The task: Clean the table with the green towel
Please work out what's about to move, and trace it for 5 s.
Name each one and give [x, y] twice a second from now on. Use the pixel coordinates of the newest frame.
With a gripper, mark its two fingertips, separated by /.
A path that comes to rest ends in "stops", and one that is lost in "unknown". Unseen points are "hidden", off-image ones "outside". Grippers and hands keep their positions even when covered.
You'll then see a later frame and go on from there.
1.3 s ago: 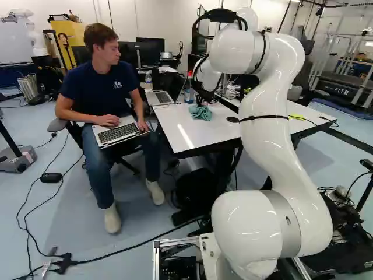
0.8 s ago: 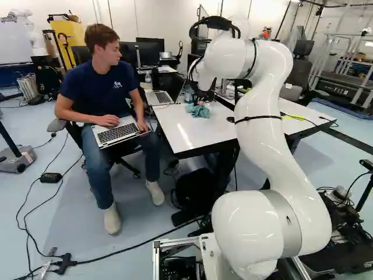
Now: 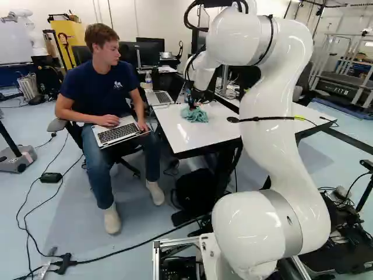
green towel: [195, 114] [194, 116] [195, 120] [196, 123] [197, 125] [195, 124] [191, 126] [190, 128] stops
robot's right gripper: [190, 111]/[191, 111] [189, 109]/[190, 110] [190, 113]/[191, 113] [191, 116]/[192, 117] [192, 117]/[192, 117] [191, 114]/[191, 114] [187, 115]/[188, 115] [185, 116]/[188, 116] [176, 113]/[198, 116] [175, 107]/[200, 110] [175, 107]/[199, 110]

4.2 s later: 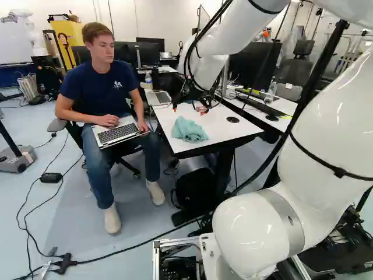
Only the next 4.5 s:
robot's right gripper: [175, 111]/[199, 114] [175, 106]/[200, 110] [175, 107]/[199, 110] [176, 108]/[200, 111] [178, 110]/[203, 113] [182, 114]/[206, 116] [186, 118]/[210, 119] [189, 122]/[214, 122] [191, 125]/[216, 124] [192, 127]/[217, 126]

